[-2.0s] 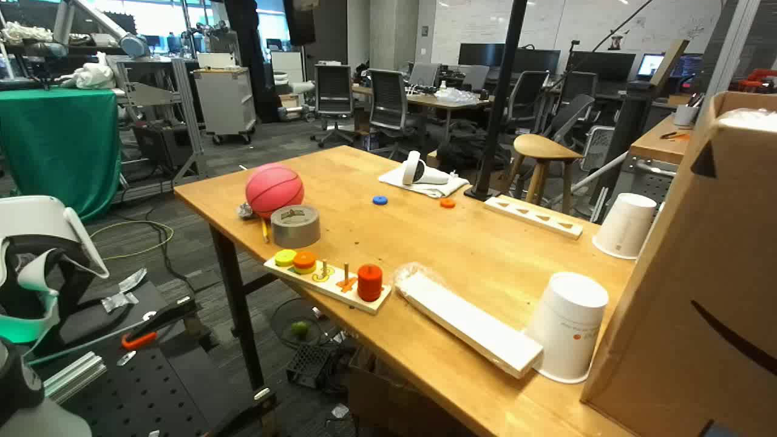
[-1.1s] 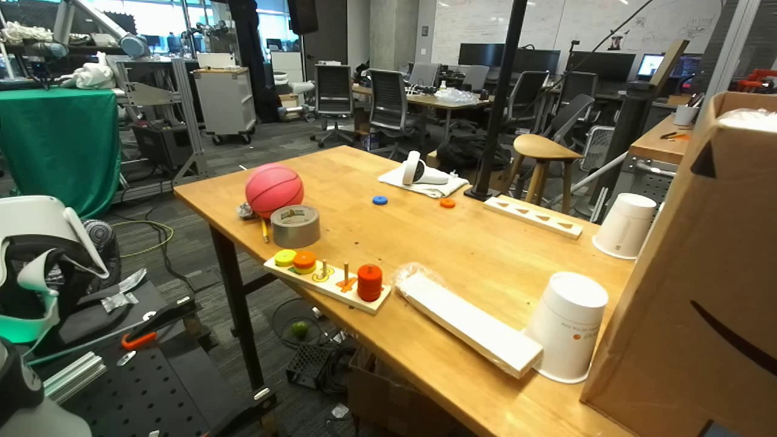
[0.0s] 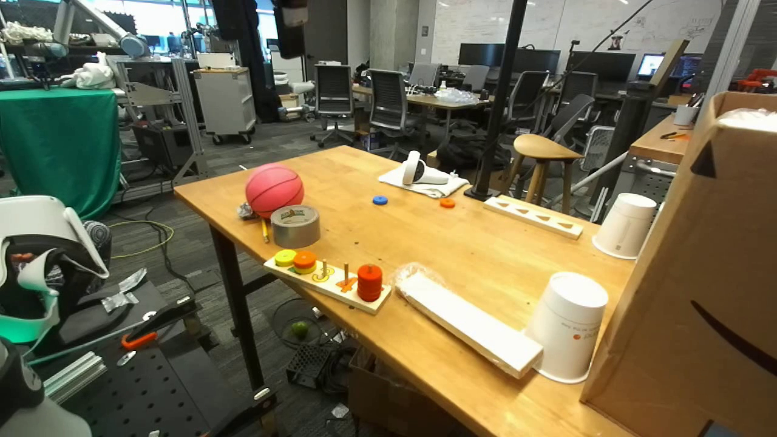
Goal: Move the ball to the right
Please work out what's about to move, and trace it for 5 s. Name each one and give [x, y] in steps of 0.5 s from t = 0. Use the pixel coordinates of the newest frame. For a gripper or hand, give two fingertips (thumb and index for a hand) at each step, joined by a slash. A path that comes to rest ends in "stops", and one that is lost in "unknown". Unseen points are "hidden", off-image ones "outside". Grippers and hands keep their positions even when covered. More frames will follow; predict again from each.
pink basketball: [274, 192] [274, 192] [274, 192] [274, 192] [274, 192] [277, 192] [288, 193] [296, 193] [289, 189] [283, 182] [279, 176]
white VR controller: hidden [30, 158] [65, 176] [99, 194] [120, 203] [133, 206] [125, 200] [110, 193] [65, 184] [42, 180] [63, 183]
human hand on the left: outside [32, 153]/[61, 154] [67, 173]/[94, 172] [102, 193]/[127, 190] [124, 202]/[145, 198] [137, 206]/[158, 201] [130, 196]/[151, 190] [115, 187]/[137, 181] [72, 182]/[96, 176] [48, 180]/[74, 174] [67, 184]/[92, 177]
gripper: [294, 56]/[238, 42] [240, 80]/[185, 63] [203, 95]/[151, 79] [184, 136]/[134, 116] [173, 160]/[124, 141] [182, 166]/[135, 149] [221, 174]/[179, 159] [304, 161]/[264, 156] [310, 108]/[266, 108] [232, 128]/[180, 117] [166, 143]/[108, 125]

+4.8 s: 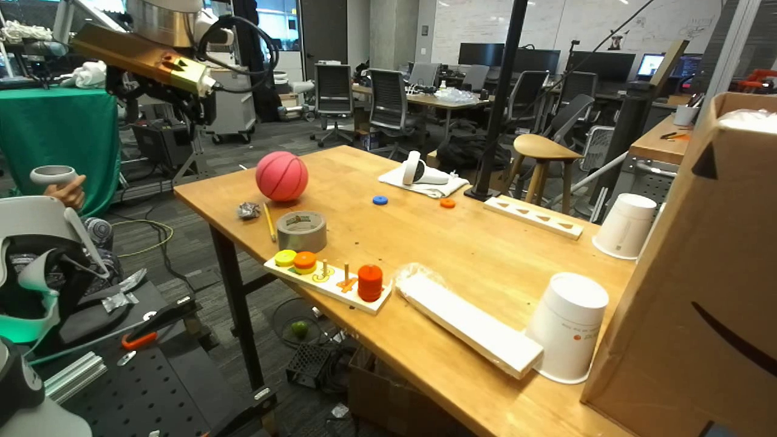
pink basketball: [282, 176] [275, 176] [271, 175] [263, 176] [256, 176] [255, 177] [255, 177] [255, 175] [253, 171] [253, 169] [259, 175]
white VR controller: [55, 182] [75, 186] [109, 185] [152, 185] [187, 187] [180, 210] [167, 217] [145, 197] [119, 181] [96, 173] [109, 181]
human hand on the left: [58, 183]/[84, 177] [80, 186]/[103, 177] [114, 183]/[134, 175] [154, 184]/[172, 175] [189, 188]/[206, 183] [181, 212]/[202, 207] [168, 217]/[191, 212] [146, 196]/[170, 190] [121, 179]/[146, 173] [99, 172]/[123, 166] [112, 179]/[137, 174]
human hand on the right: outside outside outside outside outside outside [99, 203]/[116, 200] [98, 208]/[118, 203] [93, 210]/[114, 205] [84, 209]/[106, 204] [86, 211]/[109, 206]
gripper: [190, 138]/[135, 122] [148, 145]/[87, 127] [153, 143]/[93, 128] [166, 137]/[113, 127] [180, 134]/[134, 127] [219, 153]/[181, 145] [268, 178]/[233, 171] [292, 155]/[256, 157] [271, 131]/[232, 129] [207, 133]/[161, 120] [172, 130]/[121, 115]

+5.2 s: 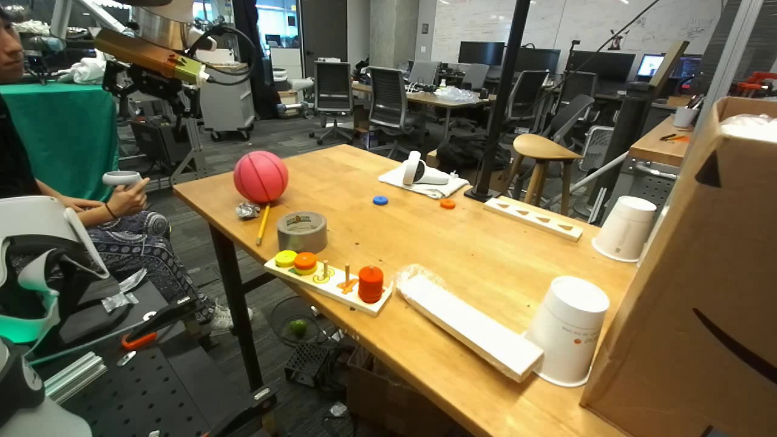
pink basketball: [261, 177] [254, 174] [254, 175] [256, 177] [265, 177] [293, 184] [329, 194] [345, 200] [355, 209] [354, 228] [363, 234]
white VR controller: [121, 186] [141, 202] [141, 194] [159, 203] [162, 199] [126, 191] [76, 182] [85, 190] [117, 218] [119, 245] [81, 256]
human hand on the left: [124, 185]/[148, 180] [142, 203]/[166, 198] [142, 195]/[166, 191] [159, 205]/[181, 202] [163, 199]/[183, 201] [129, 190]/[151, 190] [82, 180]/[108, 176] [91, 188]/[118, 184] [121, 217]/[148, 215] [120, 247]/[148, 248] [83, 258]/[110, 262]
human hand on the right: [89, 212]/[112, 208] [94, 216]/[116, 209] [95, 216]/[117, 210] [96, 213]/[118, 205] [97, 211]/[119, 203] [97, 210]/[116, 205] [97, 211]/[113, 207] [95, 220]/[116, 216] [100, 226]/[122, 221] [103, 231]/[128, 228] [103, 235]/[129, 233]
gripper: [177, 129]/[126, 115] [206, 145]/[161, 130] [200, 160]/[157, 143] [186, 155]/[144, 137] [219, 165]/[180, 149] [309, 135]/[269, 133] [280, 102]/[235, 104] [256, 121]/[207, 123] [274, 141]/[226, 139] [298, 178]/[255, 171] [342, 206]/[300, 198]

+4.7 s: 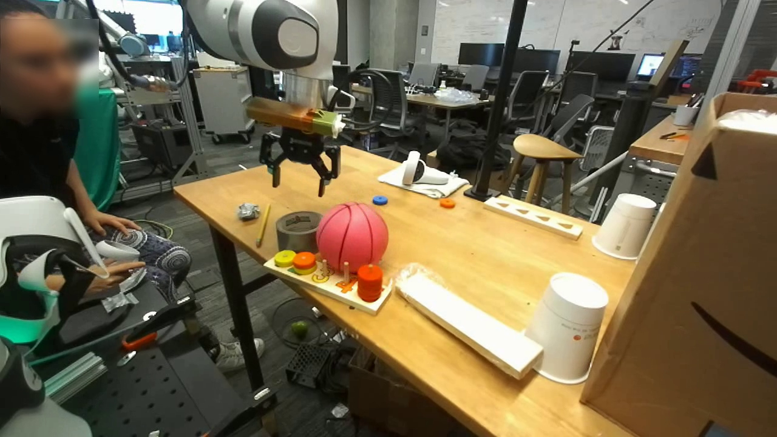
pink basketball: [352, 238] [373, 231] [371, 226] [362, 225] [366, 228] [362, 227] [358, 226] stops
white VR controller: [114, 257] [53, 256] [25, 260] [24, 263] [22, 258] [29, 255] [51, 243] [75, 243] [103, 249] [88, 245] [36, 219]
human hand on the left: [115, 261]/[143, 263] [55, 255]/[80, 261] [28, 256]/[53, 263] [27, 259]/[52, 266] [24, 254]/[49, 262] [30, 252]/[54, 259] [51, 244]/[76, 249] [77, 242]/[103, 248] [105, 247]/[127, 259] [89, 243]/[112, 253] [36, 217]/[60, 220]
gripper: [319, 194]/[277, 186] [349, 199]/[308, 192] [352, 188]/[308, 185] [330, 220]/[285, 214] [293, 219]/[251, 210] [273, 219]/[230, 206] [280, 217]/[232, 205] [273, 203]/[221, 191] [286, 193]/[236, 186] [292, 184]/[254, 181] [282, 184]/[250, 178]

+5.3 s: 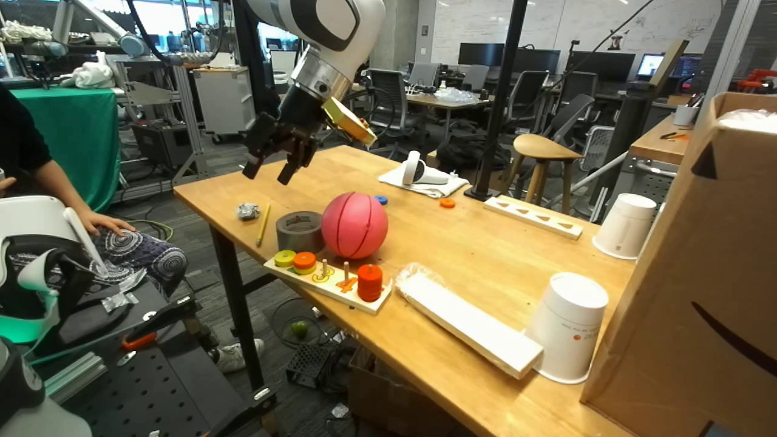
pink basketball: [354, 226] [354, 226] [354, 226] [355, 226] [367, 226] [403, 223] [425, 211] [425, 193] [427, 186] stops
white VR controller: [0, 182] hidden hidden hidden hidden hidden [11, 169] [60, 136] [67, 158] [74, 178] [58, 181]
human hand on the left: [0, 180]/[15, 181] outside outside outside outside outside [13, 161]/[38, 167] [67, 131]/[94, 137] [74, 154]/[100, 155] [78, 174]/[103, 170] [60, 174]/[84, 173]
gripper: [281, 184]/[250, 178] [280, 182]/[253, 181] [308, 172]/[286, 180] [328, 192]/[303, 201] [343, 211]/[336, 226] [409, 193]/[408, 208] [449, 155]/[445, 176] [438, 123]/[423, 144] [352, 135]/[326, 145] [349, 147]/[322, 157] [379, 146]/[353, 160]

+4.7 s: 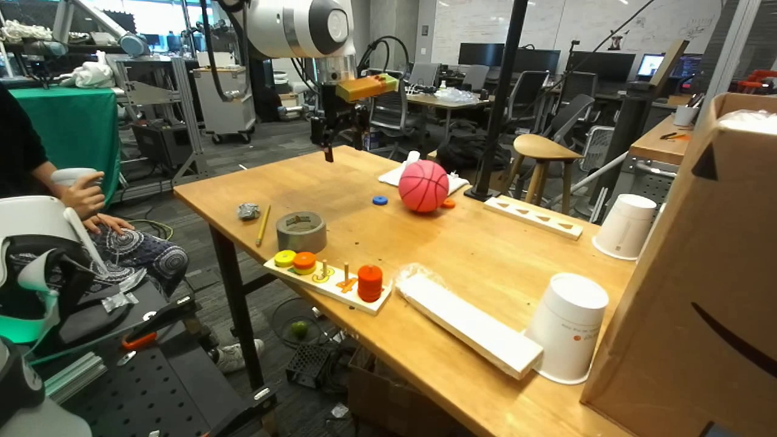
pink basketball: [424, 187] [431, 187] [439, 187] [449, 191] [469, 211] [480, 235] [476, 259] [487, 247] [504, 244] [528, 249] [544, 258]
white VR controller: [76, 185] [49, 179] [22, 174] [2, 170] [13, 171] [15, 180] [0, 200] hidden hidden hidden hidden
human hand on the left: [79, 180]/[103, 175] [51, 171]/[75, 172] [23, 161]/[47, 169] [3, 156]/[27, 167] [16, 164]/[44, 173] [24, 170]/[55, 177] outside outside outside outside outside
gripper: [358, 149]/[331, 161] [388, 148]/[362, 162] [409, 166]/[382, 179] [459, 153]/[433, 171] [506, 100]/[486, 124] [435, 140]/[407, 157] [430, 179]/[393, 187] [444, 199]/[403, 205] [446, 223]/[410, 229] [518, 197]/[489, 212] [564, 152]/[535, 177]

